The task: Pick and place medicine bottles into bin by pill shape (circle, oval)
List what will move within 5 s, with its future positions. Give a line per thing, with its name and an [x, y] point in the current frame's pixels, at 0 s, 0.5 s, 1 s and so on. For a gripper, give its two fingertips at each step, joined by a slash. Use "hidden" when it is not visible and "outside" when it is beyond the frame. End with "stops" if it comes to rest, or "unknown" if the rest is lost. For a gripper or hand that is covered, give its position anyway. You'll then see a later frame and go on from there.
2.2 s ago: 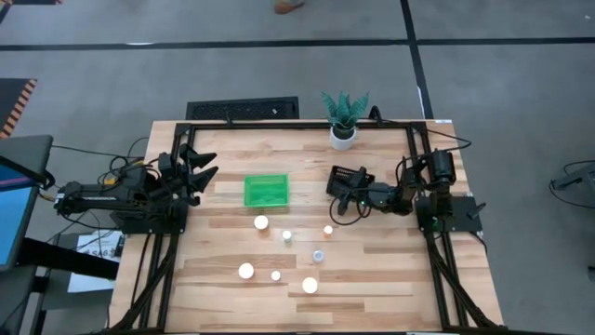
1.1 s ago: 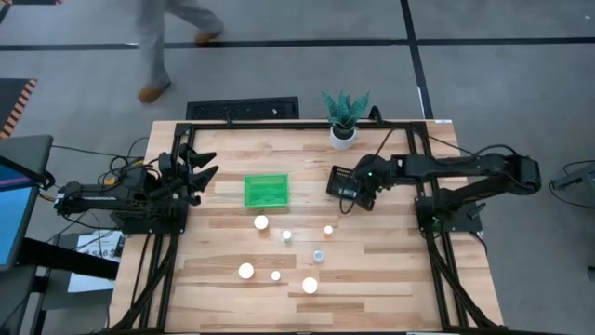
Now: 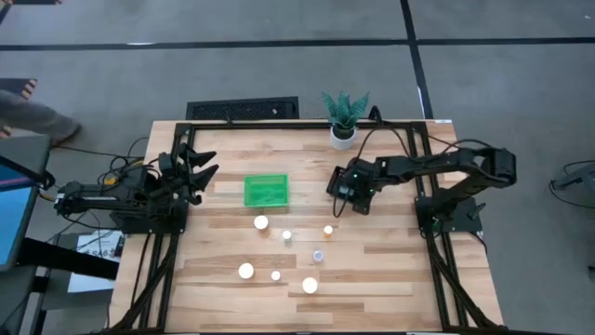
green bottle with white cap: hidden hidden hidden hidden hidden [377, 219] [364, 207] [357, 215] [358, 221] hidden hidden
right gripper: [355, 185]/[361, 191] [365, 185]/[371, 188] [377, 206]/[384, 209] [377, 238]/[382, 245] [378, 234]/[384, 240] [373, 217]/[382, 220] [359, 206]/[368, 205] [353, 214]/[362, 213] [353, 219]/[363, 219] [351, 214]/[366, 215] [355, 220]/[368, 227]

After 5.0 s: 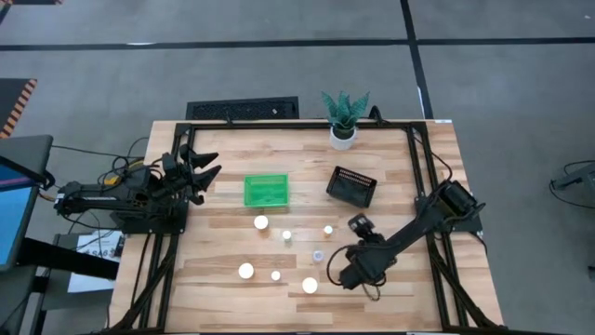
right gripper: [355, 220]/[368, 227] [359, 212]/[375, 214] [355, 214]/[373, 213] [348, 223]/[365, 221] [348, 225]/[364, 223] [348, 225]/[364, 223] [350, 225]/[364, 223] [351, 225]/[362, 223] [351, 225]/[361, 223] [350, 219]/[359, 218] [348, 211]/[357, 211]

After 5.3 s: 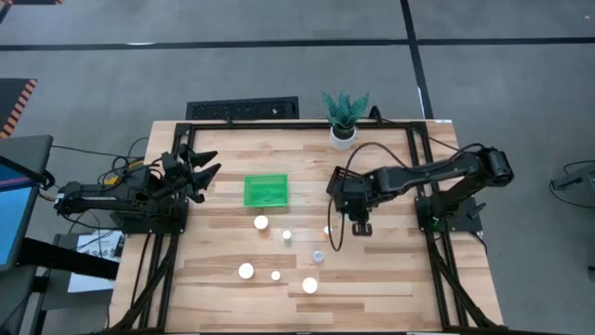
right gripper: [347, 207]/[356, 207] [344, 178]/[353, 180] [339, 179]/[349, 181] [335, 178]/[344, 181] [337, 178]/[347, 181] [337, 179]/[346, 182] [337, 179]/[346, 182] [337, 179]/[346, 182] [336, 178]/[347, 183] [335, 178]/[349, 183] [337, 177]/[352, 182]

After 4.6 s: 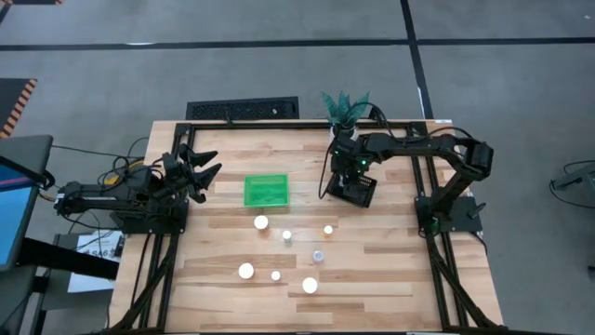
orange bottle with white cap: [328, 232] [328, 232] [328, 232] [328, 232] hidden hidden hidden hidden hidden hidden [355, 182]
right gripper: [335, 178]/[350, 183] [337, 176]/[353, 181] [337, 185]/[352, 188] [325, 221]/[341, 217] [320, 230]/[336, 226] [321, 234]/[335, 229] [324, 234]/[333, 230] [324, 234]/[332, 230] [326, 227]/[335, 224] [337, 206]/[346, 206] [348, 185]/[358, 187]

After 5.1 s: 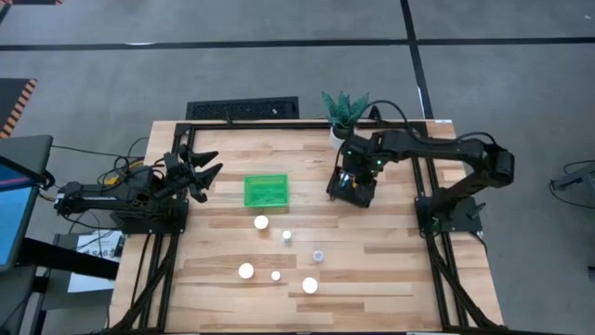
right gripper: [351, 181]/[360, 183] [348, 183]/[357, 186] [348, 182]/[356, 186] [349, 183]/[358, 187] [349, 182]/[359, 186] [349, 174]/[362, 179] [343, 173]/[358, 177] [317, 198]/[332, 197] [291, 223]/[306, 217] [284, 233]/[298, 227] [282, 239]/[295, 234]

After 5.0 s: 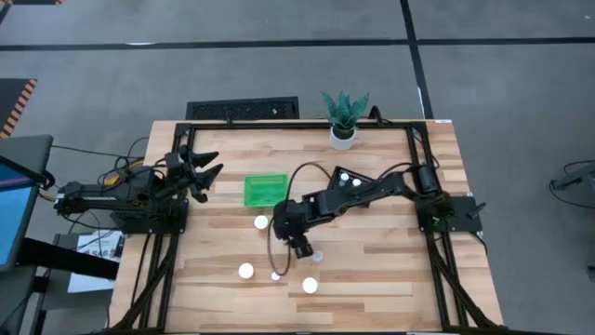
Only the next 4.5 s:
green bottle with white cap: [287, 237] [287, 237] [304, 222] [324, 202] [345, 182] [342, 184] [340, 186] stops
right gripper: [282, 239]/[295, 234] [283, 239]/[292, 234] [300, 223]/[308, 220] [320, 203]/[329, 201] [340, 182]/[350, 182] [338, 184]/[347, 184] [336, 186]/[345, 186] stops

